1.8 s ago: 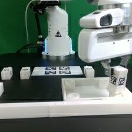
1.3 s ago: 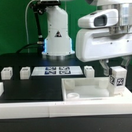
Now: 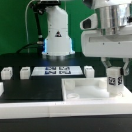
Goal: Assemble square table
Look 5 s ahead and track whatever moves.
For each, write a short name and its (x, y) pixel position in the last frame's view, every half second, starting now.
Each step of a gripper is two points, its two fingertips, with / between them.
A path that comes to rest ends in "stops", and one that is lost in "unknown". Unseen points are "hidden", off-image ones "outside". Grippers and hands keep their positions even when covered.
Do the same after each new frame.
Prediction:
gripper: (113, 73)/(123, 74) (110, 73)/(128, 75) (106, 75)/outside (107, 76)/(131, 73) (106, 78)/(127, 73) (112, 76)/(121, 74) (111, 76)/(122, 75) (111, 76)/(122, 76) (112, 75)/(121, 77) (110, 75)/(124, 77) (105, 76)/(130, 77)

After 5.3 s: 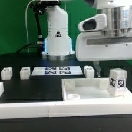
gripper: (105, 76)/(131, 76) (105, 77)/(129, 75) (111, 77)/(124, 75) (112, 77)/(123, 76) (112, 76)/(124, 77) (114, 76)/(123, 78) (111, 75)/(127, 79) (107, 75)/(131, 78) (105, 77)/(131, 76) (106, 78)/(129, 75) (112, 77)/(123, 76)

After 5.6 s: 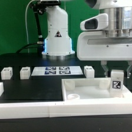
gripper: (112, 77)/(124, 77) (114, 77)/(124, 78) (115, 76)/(125, 79) (110, 75)/(131, 80) (107, 77)/outside (107, 79)/outside (106, 80)/(130, 77) (112, 79)/(124, 78) (112, 79)/(123, 78) (112, 79)/(123, 79) (113, 78)/(123, 79)

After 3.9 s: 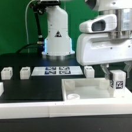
white tagged table leg: (117, 84) (117, 84) (116, 84) (116, 84) (117, 84) (117, 84) (117, 84) (117, 84) (116, 84) (112, 84) (110, 84)
white square tabletop: (92, 91) (92, 91) (92, 91) (92, 91) (92, 91) (92, 91) (92, 91) (92, 91) (91, 91) (89, 91) (87, 90)
gripper: (112, 79)/(123, 78) (111, 79)/(123, 79) (112, 78)/(123, 79) (114, 78)/(122, 80) (110, 77)/(129, 81) (106, 78)/(131, 79) (106, 79)/outside (112, 79)/(125, 78) (112, 79)/(123, 78) (108, 79)/(119, 79) (104, 78)/(125, 80)

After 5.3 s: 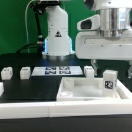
gripper: (102, 75)/(126, 77) (100, 75)/(125, 76) (92, 72)/(116, 71) (92, 72)/(116, 71) (86, 67)/(107, 66) (83, 65)/(103, 64) (83, 67)/(101, 66) (82, 67)/(99, 66) (82, 67)/(98, 66) (80, 66)/(97, 66) (80, 67)/(97, 67)

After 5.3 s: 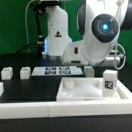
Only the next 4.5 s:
white tagged table leg: (89, 72) (89, 72) (89, 72) (89, 72) (89, 72) (88, 70) (84, 65) (82, 59) (80, 54) (80, 54)
gripper: (80, 67)/(96, 67) (79, 68)/(95, 67) (79, 69)/(96, 69) (80, 70)/(96, 69) (85, 71)/(95, 71) (85, 71)/(93, 71) (81, 65)/(88, 66) (78, 58)/(86, 58) (75, 56)/(84, 56) (75, 53)/(84, 52)

